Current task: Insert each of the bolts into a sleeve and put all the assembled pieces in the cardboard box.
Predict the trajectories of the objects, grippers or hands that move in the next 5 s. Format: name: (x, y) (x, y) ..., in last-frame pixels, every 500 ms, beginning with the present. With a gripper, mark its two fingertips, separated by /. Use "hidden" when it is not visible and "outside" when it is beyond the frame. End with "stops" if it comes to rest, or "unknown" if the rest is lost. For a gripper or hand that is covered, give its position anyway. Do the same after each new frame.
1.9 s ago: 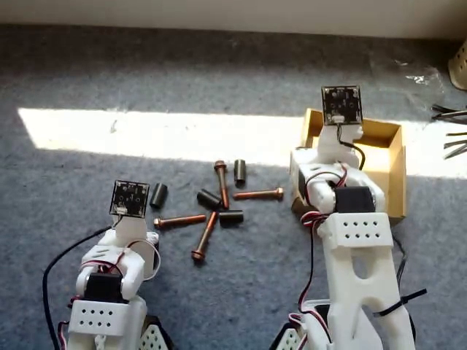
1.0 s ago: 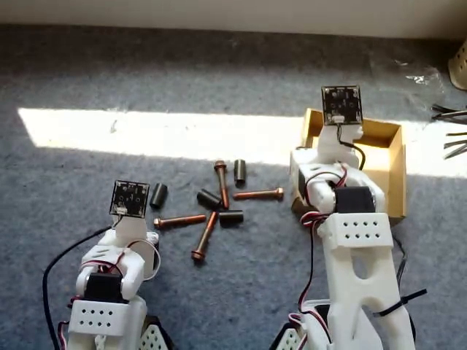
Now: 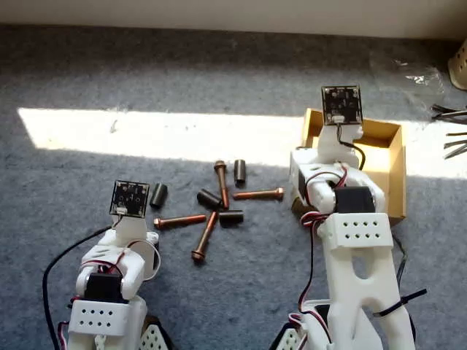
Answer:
left gripper: (139, 238)/(143, 238) (139, 238)/(143, 238) (139, 238)/(143, 238) (139, 238)/(143, 238) (139, 238)/(143, 238) (130, 235)/(134, 235) (121, 231)/(126, 232) (112, 228)/(117, 229) (108, 225)/(112, 225) (124, 200)/(128, 201) (104, 203)/(109, 203)
right gripper: (322, 172)/(327, 172) (322, 172)/(327, 172) (322, 172)/(327, 172) (322, 172)/(327, 172) (322, 173)/(327, 173) (304, 174)/(309, 173) (286, 175)/(292, 174) (268, 176)/(274, 174) (255, 165)/(271, 163) (240, 166)/(261, 165) (236, 168)/(258, 166)

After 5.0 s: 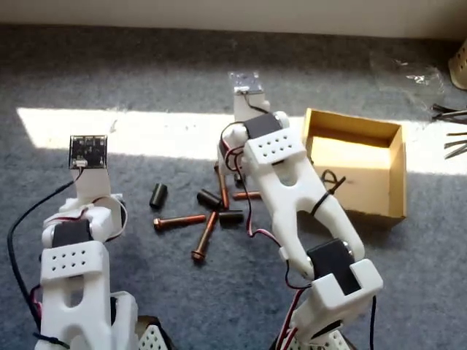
black cylindrical sleeve: (240, 171) (240, 171) hidden (240, 171) (240, 171) (242, 172) (242, 171) (243, 149) hidden hidden hidden
left gripper: (104, 203)/(109, 203) (104, 209)/(109, 209) (104, 210)/(108, 210) (104, 210)/(108, 210) (104, 210)/(108, 210) (104, 210)/(108, 210) (104, 210)/(108, 210) (105, 210)/(109, 210) (108, 209)/(112, 209) (118, 205)/(122, 206) (141, 197)/(146, 198)
right gripper: (236, 168)/(258, 166) (232, 172)/(253, 169) (230, 175)/(251, 171) (231, 173)/(251, 170) (231, 172)/(250, 169) (235, 173)/(248, 171) (235, 171)/(247, 168) (236, 149)/(250, 146) (259, 145)/(273, 140) (273, 168)/(287, 162) (276, 199)/(291, 194)

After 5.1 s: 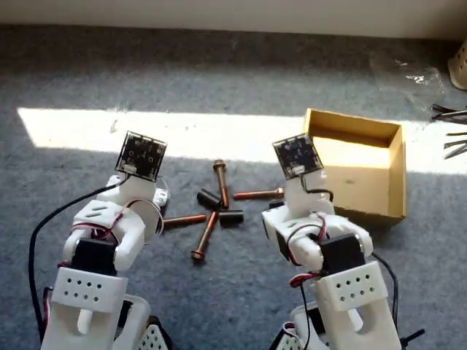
black cylindrical sleeve: (209, 199) (209, 199) (209, 199) (209, 199) (209, 199) (209, 199) (209, 199) (209, 199) (208, 200) (205, 202) (199, 202)
left gripper: (146, 195)/(150, 196) (178, 175)/(184, 176) (215, 178)/(229, 182) (213, 179)/(233, 180) (209, 175)/(230, 174) (209, 175)/(230, 173) (209, 178)/(230, 176) (210, 180)/(229, 178) (212, 179)/(230, 179) stops

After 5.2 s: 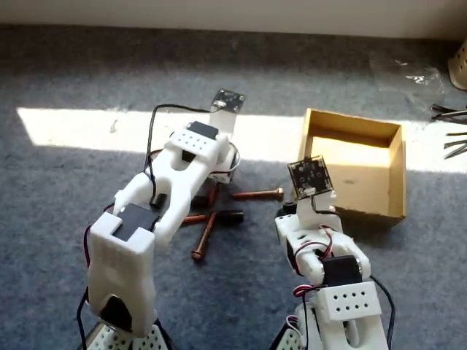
black cylindrical sleeve: (290, 209) (290, 209) (290, 209) (288, 210) (285, 210) (283, 211) (283, 210) (273, 208) (253, 205) (226, 200) (209, 197)
copper flanged bolt: (216, 183) (216, 183) (217, 183) (216, 182) (214, 180) (199, 166) (196, 147) (190, 123) (180, 110) (158, 128) (140, 137)
black cylindrical sleeve: (197, 201) (197, 201) (195, 202) hidden hidden (180, 201) stops
left gripper: (209, 174)/(225, 179) (209, 174)/(225, 179) (213, 175)/(225, 179) (214, 174)/(223, 178) (213, 171)/(221, 176) (199, 157)/(207, 161) (195, 136)/(203, 139) (187, 116)/(197, 119) (174, 106)/(188, 110) (153, 121)/(168, 122) (133, 129)/(149, 127)
right gripper: (282, 211)/(298, 206) (282, 211)/(298, 206) (282, 211)/(298, 206) (279, 211)/(295, 206) (276, 212)/(292, 206) (275, 213)/(291, 208) (274, 212)/(290, 206) (265, 211)/(280, 204) (244, 208)/(259, 200) (217, 203)/(232, 193) (199, 199)/(214, 188)

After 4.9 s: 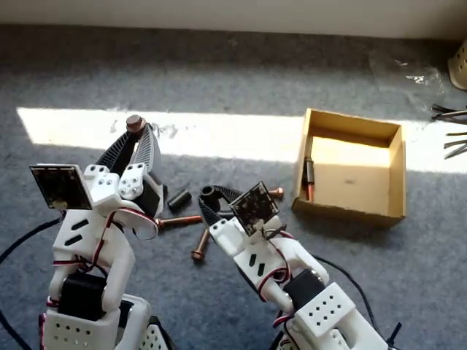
copper flanged bolt: (137, 135) (150, 144) (163, 153) (169, 158) (193, 165) (200, 167) (200, 167) (194, 164) (198, 170) (206, 178) (209, 183)
left gripper: (131, 128)/(147, 125) (143, 137)/(160, 134) (156, 146)/(173, 144) (163, 150)/(180, 148) (186, 155)/(203, 155) (192, 156)/(210, 158) (193, 156)/(210, 158) (187, 154)/(204, 155) (191, 160)/(209, 161) (198, 169)/(216, 169) (200, 170)/(220, 171)

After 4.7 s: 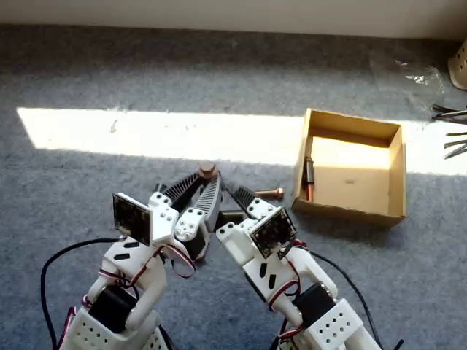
black cylindrical sleeve: hidden hidden hidden hidden (260, 179) (289, 171) (326, 160) hidden hidden hidden (325, 169)
copper flanged bolt: (209, 181) (209, 185) (210, 189) (216, 190) (248, 182) (288, 171) (327, 158) (332, 148) (331, 173) (326, 175) (326, 173)
left gripper: (201, 172)/(219, 172) (200, 169)/(221, 171) (198, 166)/(223, 170) (191, 161)/(216, 166) (163, 150)/(174, 152) (154, 151)/(159, 151) (154, 157)/(158, 158) (134, 158)/(138, 158) (135, 162)/(139, 162) stops
right gripper: (207, 200)/(223, 187) (207, 200)/(224, 187) (207, 200)/(224, 187) (212, 197)/(230, 185) (240, 183)/(257, 174) (278, 169)/(297, 163) (317, 156)/(336, 153) (327, 147)/(343, 148) (326, 168)/(340, 169) (320, 170)/(334, 170) (324, 158)/(343, 159)

